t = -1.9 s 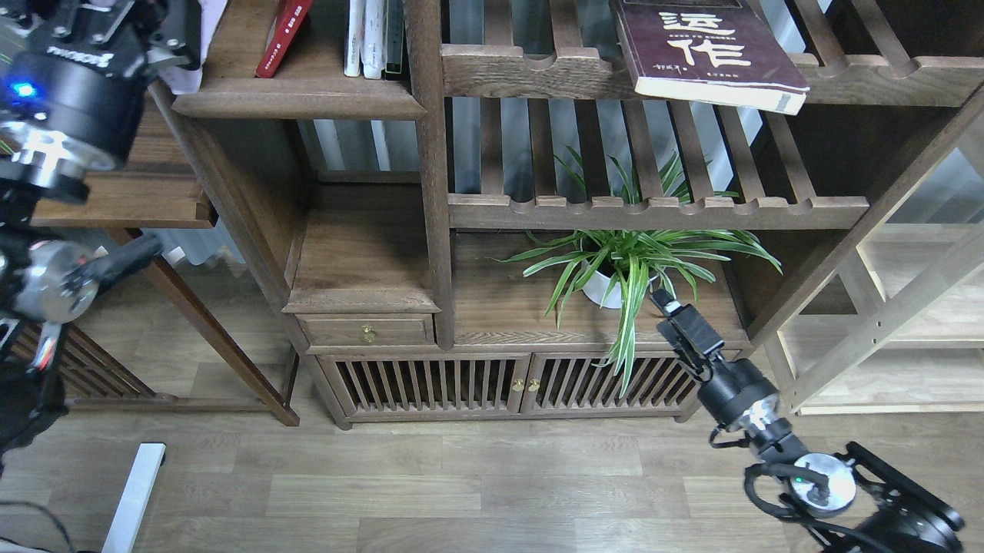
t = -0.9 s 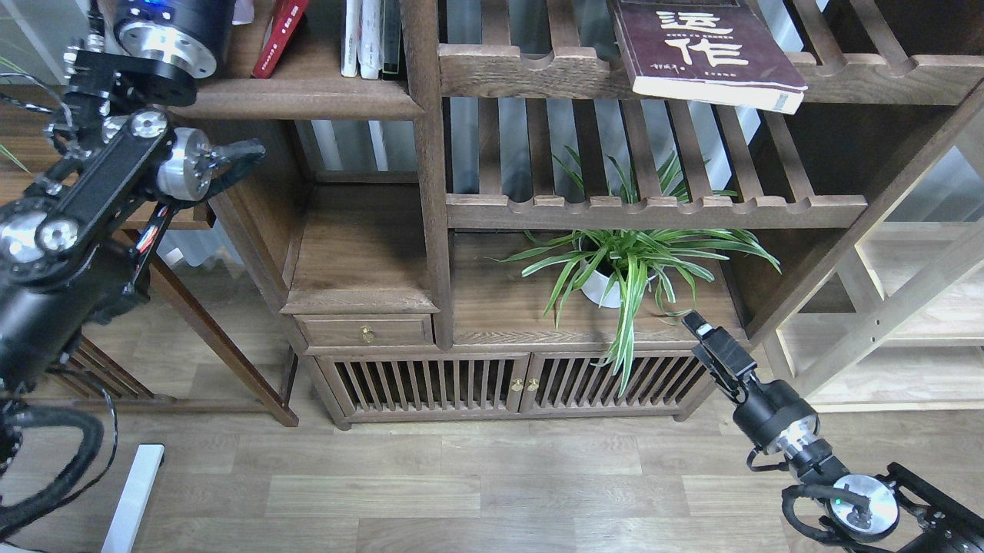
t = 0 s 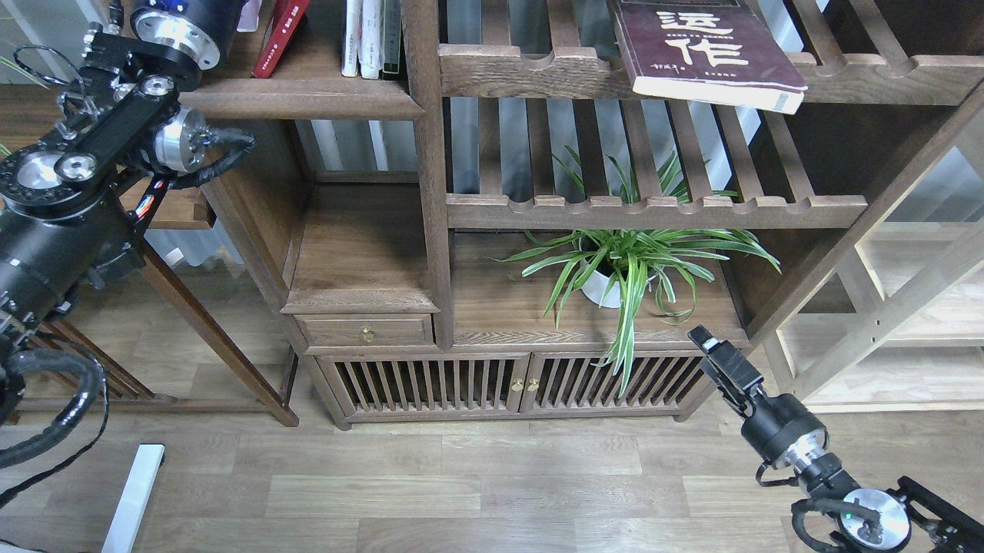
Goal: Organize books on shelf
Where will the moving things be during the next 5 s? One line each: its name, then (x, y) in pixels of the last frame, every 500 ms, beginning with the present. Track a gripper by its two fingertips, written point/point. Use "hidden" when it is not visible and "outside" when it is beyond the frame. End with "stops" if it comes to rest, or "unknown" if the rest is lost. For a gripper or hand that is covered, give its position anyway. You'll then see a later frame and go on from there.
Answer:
thin pale lavender book: (249, 9) (255, 12) (251, 12) (252, 26) stops
robot's left gripper: outside outside outside outside outside outside outside outside outside (286, 19)/(377, 92) (387, 133)/(445, 200)
robot's right gripper: (729, 329)/(677, 366) (732, 329)/(681, 366) (732, 336)/(681, 373) (737, 336)/(686, 373) (736, 338)/(685, 376) (744, 336)/(693, 373) (791, 308)/(731, 338) (802, 302)/(741, 330) (810, 253)/(745, 277) (789, 183)/(718, 207) (739, 100)/(663, 122)

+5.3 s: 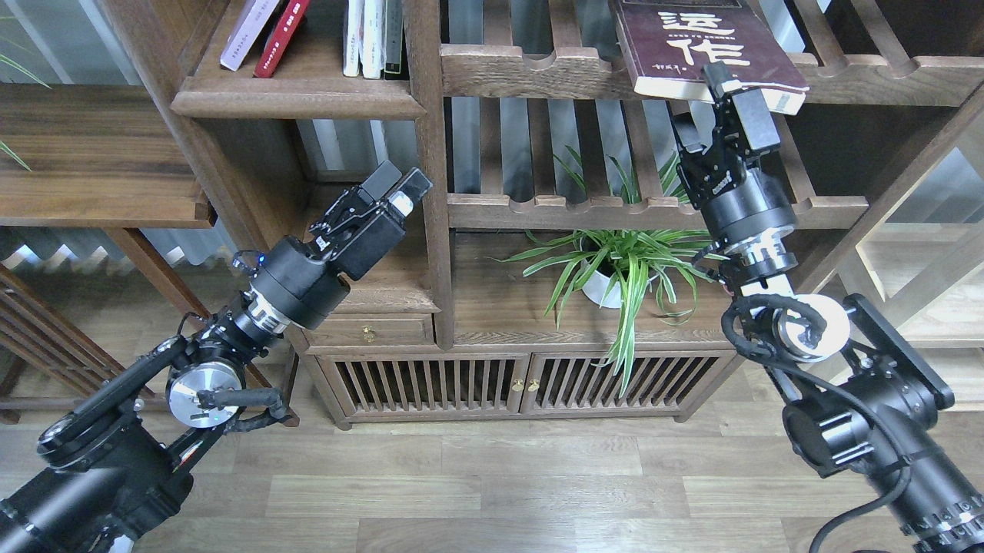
maroon book with white Chinese characters: (706, 45) (706, 45) (704, 44) (701, 42) (710, 34) (742, 24) (719, 71) (688, 122) (694, 160) (686, 208) (637, 245)
robot's left gripper: (390, 137)/(447, 205) (386, 144)/(441, 210) (382, 155)/(436, 220) (376, 163)/(429, 227) (372, 162)/(426, 226) (368, 163)/(423, 225) (350, 150)/(411, 211) (391, 183)/(446, 245) (398, 196)/(452, 256) (405, 225)/(457, 285) (392, 235)/(445, 289)
robot's right gripper: (725, 89)/(651, 109) (735, 82)/(664, 97) (721, 59)/(664, 73) (705, 66)/(676, 72) (696, 77)/(692, 77) (734, 58)/(730, 58) (704, 121)/(703, 121) (680, 176)/(680, 176) (688, 225)/(688, 225) (685, 258)/(685, 258) (646, 276)/(645, 277)

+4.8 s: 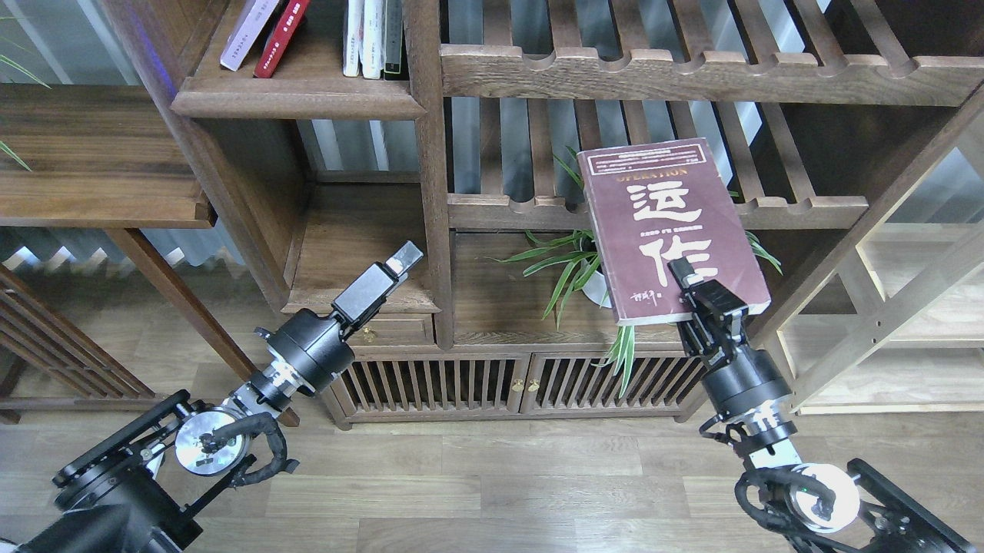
maroon book with white Chinese characters: (672, 230) (577, 269) (532, 292) (495, 313) (465, 329) (461, 325) (462, 318) (462, 319) (458, 315) (422, 268) (354, 217)
robot's left gripper: (394, 234)/(445, 290) (414, 255)/(463, 311) (414, 290)/(460, 346) (416, 307)/(459, 364) (423, 309)/(465, 368) (442, 316)/(467, 354) (463, 331)/(467, 337) (463, 330)/(465, 332) (460, 326)/(462, 329) (430, 284)/(432, 288) (360, 247)/(362, 253)
robot's right gripper: (671, 267)/(671, 267) (586, 301)/(585, 302) (532, 341)/(531, 342) (488, 355)/(487, 355) (482, 360)/(481, 361) (475, 357)/(473, 358) (472, 354)/(470, 356) (481, 346)/(461, 362) (500, 328)/(455, 361) (610, 317)/(558, 350) (684, 325)/(634, 358)

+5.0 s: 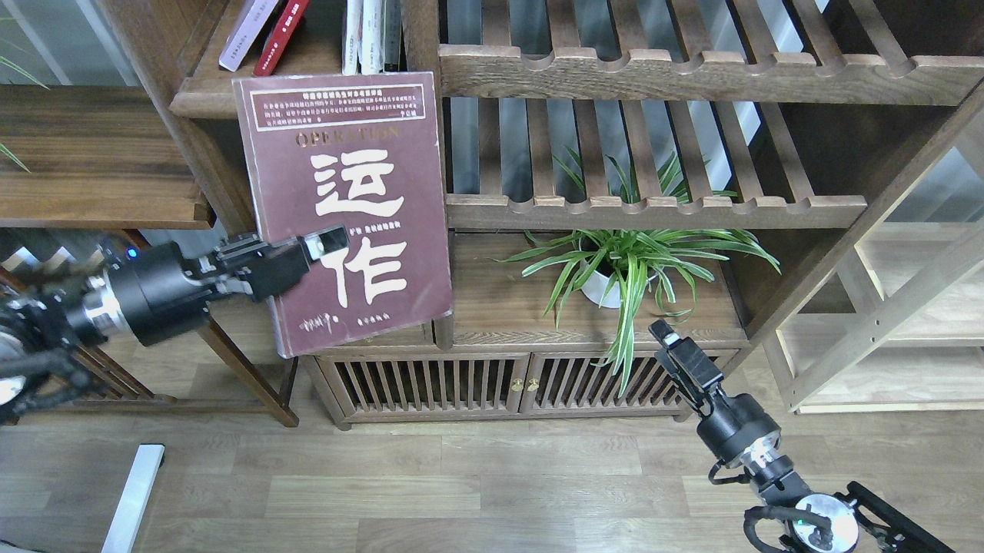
maroon book with white Chinese characters: (347, 212) (277, 116) (182, 25) (144, 10) (158, 6) (163, 5) (166, 3) (177, 2) hidden (211, 6) (213, 7)
robot's left gripper: (356, 239)/(357, 245) (279, 119)/(280, 122) outside outside outside outside outside outside outside outside outside
robot's right gripper: (684, 324)/(635, 357) (685, 322)/(636, 356) (691, 319)/(642, 352) (700, 291)/(650, 324) (722, 276)/(669, 306) (738, 272)/(683, 301) (757, 267)/(700, 294) (770, 280)/(713, 305) (781, 280)/(724, 304) stops

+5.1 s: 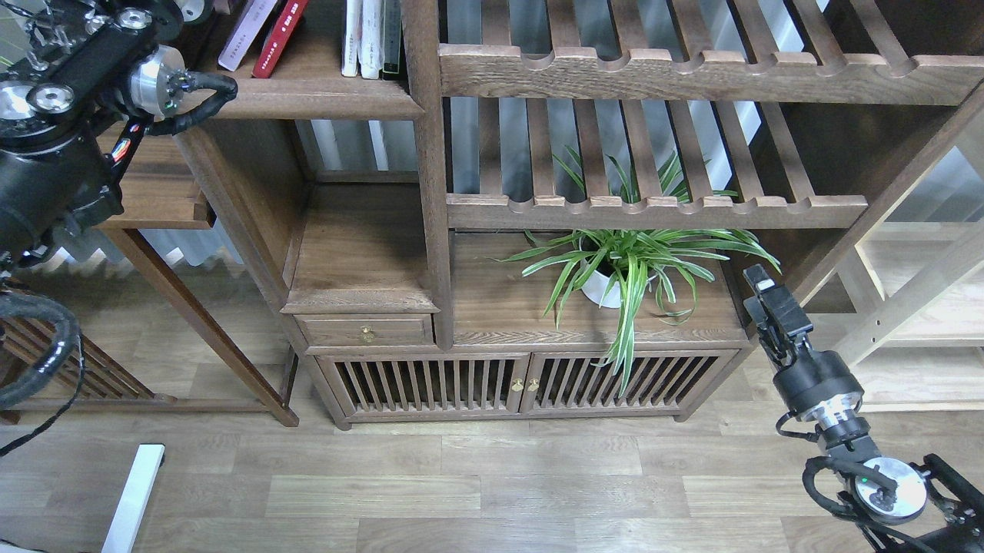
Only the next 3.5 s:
maroon book with white Chinese characters: (214, 8) (214, 20) (227, 24) (220, 28) stops
robot's left gripper: outside outside outside outside outside outside outside (481, 1)/(544, 95)
robot's right gripper: (782, 275)/(724, 298) (785, 274)/(727, 298) (803, 270)/(744, 295) (804, 266)/(745, 290) (781, 279)/(724, 305) (762, 273)/(707, 300) (711, 226)/(656, 256) (721, 171)/(660, 202)

